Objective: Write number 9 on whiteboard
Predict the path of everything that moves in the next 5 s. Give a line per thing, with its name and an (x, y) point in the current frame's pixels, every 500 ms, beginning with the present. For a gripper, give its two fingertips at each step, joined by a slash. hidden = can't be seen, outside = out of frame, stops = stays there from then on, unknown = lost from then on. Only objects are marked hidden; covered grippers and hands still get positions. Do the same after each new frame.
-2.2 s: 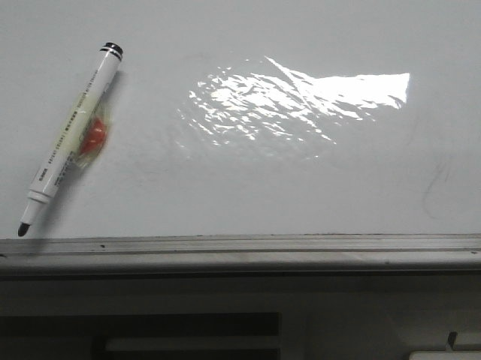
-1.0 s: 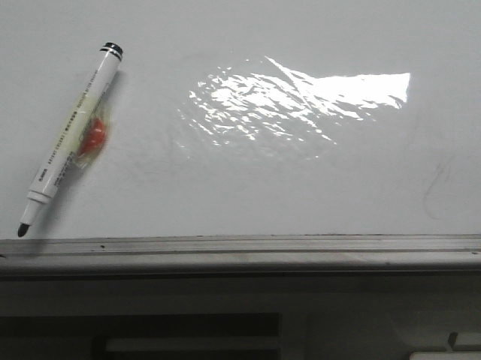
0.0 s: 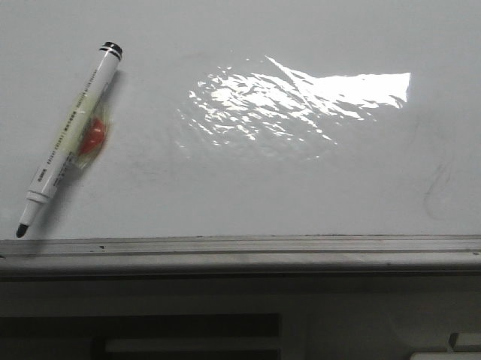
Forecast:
white marker with taped red magnet: (71, 137) (71, 137) (71, 137) (71, 136) (72, 136) (74, 135) (127, 116) (168, 108) (174, 118) (213, 70) (256, 0)
left gripper: outside outside outside outside outside (67, 191)/(51, 178) (103, 191)/(84, 165) (132, 197)/(111, 158) (136, 203)/(116, 156) (106, 138)/(86, 100) (58, 46)/(36, 34)
right gripper: outside outside outside outside outside outside outside (237, 71)/(277, 70) (165, 96)/(222, 90) (177, 100)/(212, 96) outside

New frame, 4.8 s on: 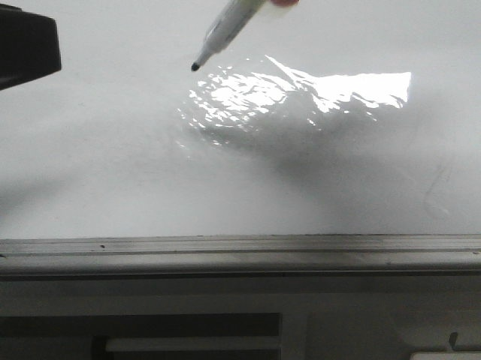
white marker with taped red magnet: (263, 0) (245, 0) (259, 0) (265, 83) (217, 73) (168, 62) (116, 72) (60, 112) (61, 118) (65, 125) (68, 133)
left gripper: (58, 45)/(36, 33) (59, 48)/(36, 36) (59, 48)/(36, 36) (62, 55)/(36, 38) (90, 80)/(67, 66) (119, 106)/(98, 93) (119, 128)/(100, 119) (76, 147)/(59, 143) (76, 150)/(59, 147) outside outside
right gripper: outside outside outside (263, 57)/(297, 58) (210, 43)/(273, 56) (157, 29)/(249, 53) (130, 29)/(240, 57) (142, 50)/(253, 71) (187, 54)/(281, 71) (284, 46)/(339, 58) (380, 38)/(397, 45)

